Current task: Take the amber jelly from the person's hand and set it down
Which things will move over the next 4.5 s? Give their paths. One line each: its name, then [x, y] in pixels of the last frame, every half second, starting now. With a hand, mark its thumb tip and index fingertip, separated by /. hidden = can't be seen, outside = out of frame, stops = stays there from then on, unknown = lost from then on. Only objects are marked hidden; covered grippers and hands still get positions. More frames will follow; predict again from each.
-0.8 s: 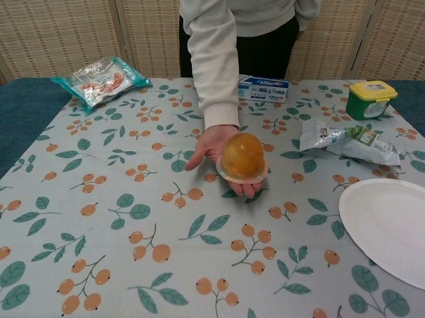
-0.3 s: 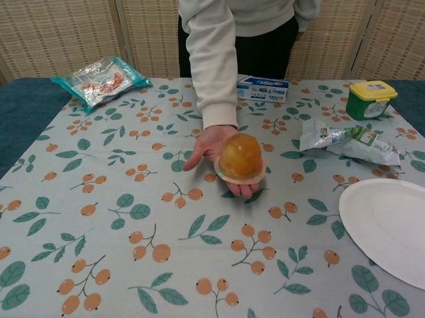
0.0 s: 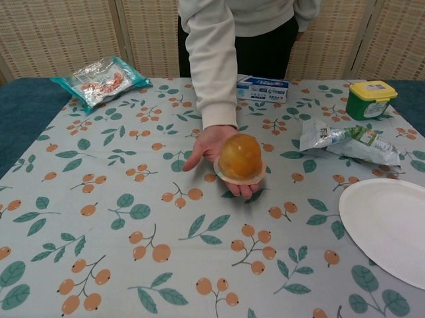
amber jelly cup: [240, 160] [240, 160] [239, 160] [237, 160] [237, 159] [245, 139] [277, 136] [290, 152] [283, 165] [283, 165]
human hand on the left: [184, 170]/[237, 195] [185, 170]/[238, 195] [184, 170]/[236, 194] [183, 170]/[234, 194] [182, 169]/[233, 193] [181, 168]/[233, 191] [177, 167]/[229, 189] [175, 166]/[226, 189] stops
right robot hand: outside [390, 116]/[347, 68] [320, 140]/[269, 82] [269, 165]/[208, 111] [250, 171]/[211, 136] [248, 151]/[225, 124] [279, 147]/[257, 122] [297, 155]/[269, 124] [313, 151]/[278, 113] [375, 122]/[347, 97]

